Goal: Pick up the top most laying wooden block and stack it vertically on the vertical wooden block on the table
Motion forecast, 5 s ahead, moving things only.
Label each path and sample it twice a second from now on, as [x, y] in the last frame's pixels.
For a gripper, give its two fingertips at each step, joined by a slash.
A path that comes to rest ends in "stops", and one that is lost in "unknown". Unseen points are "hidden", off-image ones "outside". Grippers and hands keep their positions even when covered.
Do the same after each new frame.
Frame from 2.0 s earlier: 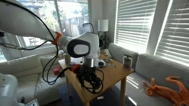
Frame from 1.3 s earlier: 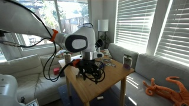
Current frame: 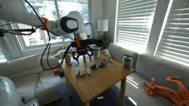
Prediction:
gripper: [90, 61]/[79, 63] [95, 66]/[84, 68] [97, 68]/[87, 69] [96, 68]/[86, 69] [94, 67]/[85, 68] [95, 67]/[86, 68] [94, 69]/[83, 70] [93, 69]/[83, 70] [94, 66]/[83, 67] [91, 66]/[81, 68] [91, 66]/[81, 68]

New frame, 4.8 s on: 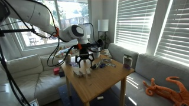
light wooden block: [88, 72] [88, 72] [88, 72] [88, 72] [88, 72] [88, 72] [88, 72] [88, 72] [88, 72] [88, 68] [86, 63]
gripper: [91, 66]/[81, 68] [91, 66]/[82, 68] [90, 69]/[83, 70] [91, 69]/[84, 70] [91, 70]/[83, 71] [92, 70]/[85, 71] [92, 68]/[87, 69] [92, 68]/[86, 70] [91, 68]/[86, 70] [90, 69]/[87, 69] [87, 57]/[84, 58]

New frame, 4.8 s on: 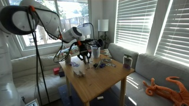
light wooden block: [87, 66] [85, 59] [82, 53] [80, 46] [83, 45] [83, 45] [83, 47] [83, 48] [83, 49] [82, 50] [82, 51]
gripper: [89, 63]/[86, 64] [84, 48]/[81, 49] [80, 42]/[77, 42] [82, 42]/[79, 43] [85, 41]/[83, 41] [83, 44]/[81, 44] [83, 44]/[81, 44] [85, 47]/[83, 47] [84, 47]/[82, 46] [83, 47]/[80, 47] [84, 48]/[81, 48]

